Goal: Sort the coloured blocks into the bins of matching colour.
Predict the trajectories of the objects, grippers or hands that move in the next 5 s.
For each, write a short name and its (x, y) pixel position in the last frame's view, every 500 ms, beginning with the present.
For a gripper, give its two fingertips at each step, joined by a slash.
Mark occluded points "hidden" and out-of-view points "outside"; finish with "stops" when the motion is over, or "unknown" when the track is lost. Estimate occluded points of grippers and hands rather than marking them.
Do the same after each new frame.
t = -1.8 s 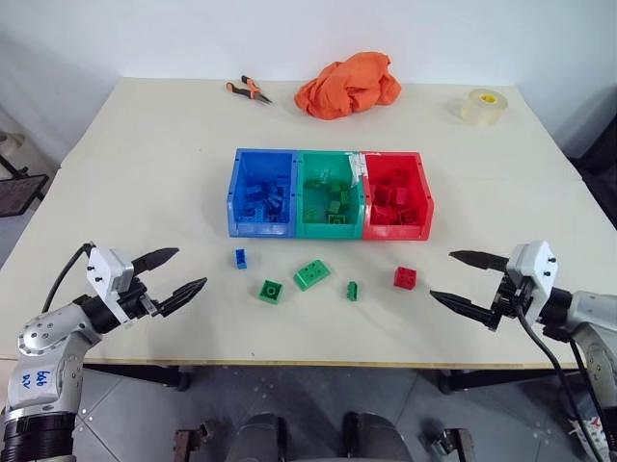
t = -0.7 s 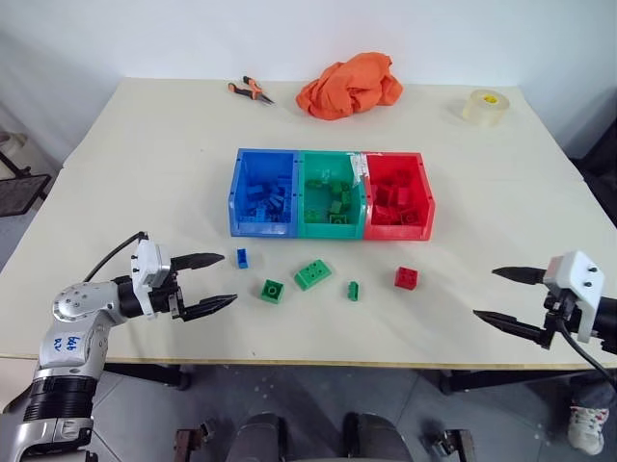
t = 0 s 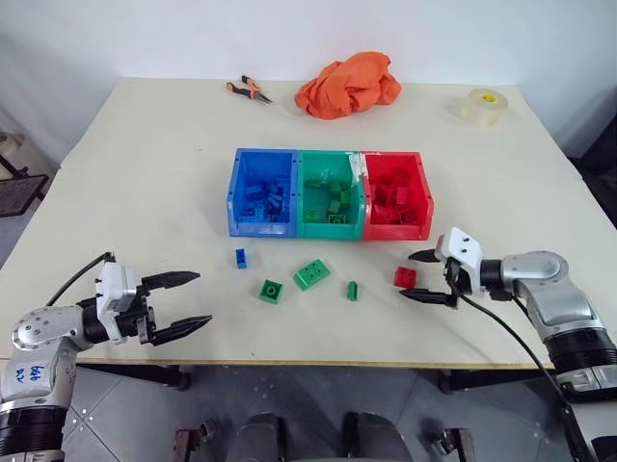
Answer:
red square block: (405, 278) (406, 241) (390, 218) (381, 204) (383, 204) (386, 205) (386, 204) hidden (389, 206) (385, 205) (382, 204)
small narrow green block: (353, 291) (349, 290) (348, 290) (348, 290) (349, 290) (351, 290) (350, 285) (337, 228) (322, 202) (312, 208) (308, 208)
left gripper: (201, 275)/(213, 317) (199, 270)/(211, 313) (202, 269)/(212, 313) (203, 265)/(212, 310) (201, 260)/(210, 303) (203, 269)/(212, 313) (204, 275)/(214, 320) (204, 266)/(217, 311) (201, 262)/(215, 306) (191, 258)/(207, 300) (191, 261)/(208, 303)
right gripper: (408, 257)/(398, 292) (410, 234)/(397, 252) (398, 192)/(380, 219) (420, 205)/(403, 241) (443, 265)/(434, 307) (381, 268)/(376, 308) (346, 270)/(343, 297) (342, 211)/(332, 235) (359, 193)/(344, 230) (413, 240)/(401, 281) (392, 258)/(386, 299)

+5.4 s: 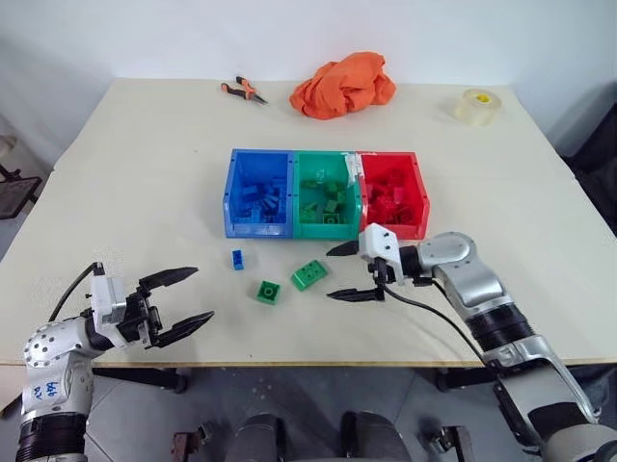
red square block: (382, 204) (380, 204) (379, 204) hidden hidden (375, 203) (383, 204) (391, 205) (395, 206) stops
small narrow green block: (308, 208) (307, 208) (305, 208) (304, 208) (302, 208) (301, 208) (308, 208) (317, 208) (321, 208) stops
long green block: (308, 274) (304, 278) (303, 268) (313, 223) (316, 195) (307, 191) (313, 191) (321, 192) (326, 192) stops
green square block: (268, 293) (266, 293) (265, 294) (264, 294) (263, 294) (262, 294) (268, 293) (274, 291) (279, 289) (304, 252) (331, 205)
left gripper: (199, 269)/(214, 312) (191, 271)/(210, 315) (190, 269)/(210, 313) (194, 259)/(214, 301) (195, 254)/(213, 295) (190, 256)/(207, 298) (229, 268)/(248, 308) (268, 276)/(291, 312) (280, 272)/(299, 301) (304, 239)/(321, 258) (325, 183)/(350, 213)
right gripper: (326, 254)/(327, 295) (308, 264)/(309, 294) (306, 256)/(305, 278) (327, 202)/(318, 235) (358, 192)/(345, 232) (404, 249)/(397, 291) (411, 252)/(408, 298) (414, 245)/(413, 294) (420, 242)/(417, 290) (432, 238)/(425, 286) (442, 239)/(429, 285)

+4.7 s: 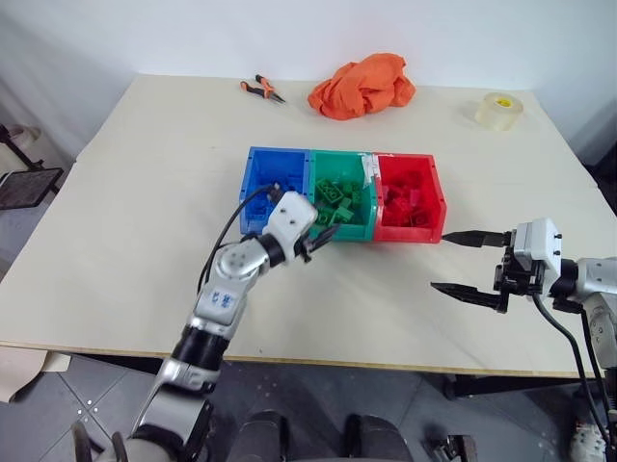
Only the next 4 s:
green square block: (324, 218) (336, 196) (342, 203) (343, 205) (343, 205) (346, 205) (350, 205) (346, 204) (344, 204)
small blue block: hidden hidden (243, 258) (242, 258) (243, 260) (253, 248) (264, 182) (261, 196) (259, 205)
left gripper: (319, 206)/(339, 224) (330, 168)/(357, 206) (225, 246)/(251, 283) (206, 261)/(232, 293) (238, 249)/(262, 272) (255, 241)/(266, 251) (258, 176)/(271, 189) (223, 197)/(242, 222) (202, 210)/(225, 242)
right gripper: (441, 237)/(430, 284) (443, 240)/(428, 285) (423, 229)/(414, 275) (412, 228)/(406, 273) (409, 231)/(403, 277) (414, 233)/(406, 279) (418, 234)/(410, 279) (429, 234)/(419, 277) (436, 234)/(425, 276)

